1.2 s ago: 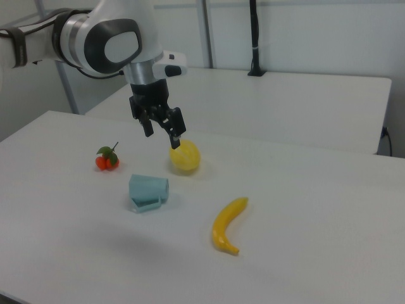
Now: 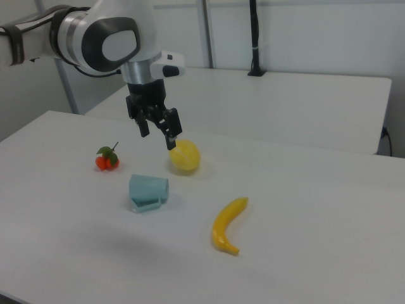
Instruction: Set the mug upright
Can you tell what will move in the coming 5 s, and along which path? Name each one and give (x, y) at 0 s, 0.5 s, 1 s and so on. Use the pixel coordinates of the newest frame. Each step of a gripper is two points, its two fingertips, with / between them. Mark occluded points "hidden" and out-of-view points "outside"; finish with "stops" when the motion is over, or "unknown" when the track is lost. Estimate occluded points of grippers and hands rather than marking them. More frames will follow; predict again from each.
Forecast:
light blue mug: (149, 192) (149, 192) (149, 192) (149, 192) (149, 192) (144, 188) (138, 183) (132, 179) (129, 172) (136, 179) (145, 186)
gripper: (172, 148)/(148, 137) (149, 137)/(124, 134) (127, 157)/(103, 161) (129, 176)/(110, 184) (138, 175)/(124, 183) (142, 176)/(138, 179) (142, 174)/(138, 177) (135, 165)/(134, 165) (137, 162)/(137, 162) (151, 175)/(150, 174) (156, 177)/(154, 176)

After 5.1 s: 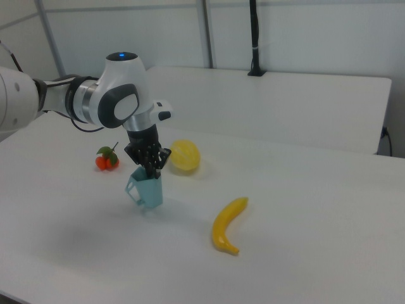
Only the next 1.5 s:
gripper: (158, 177)/(152, 176) (162, 176)/(147, 173) (163, 165)/(138, 158) (163, 152)/(138, 143)

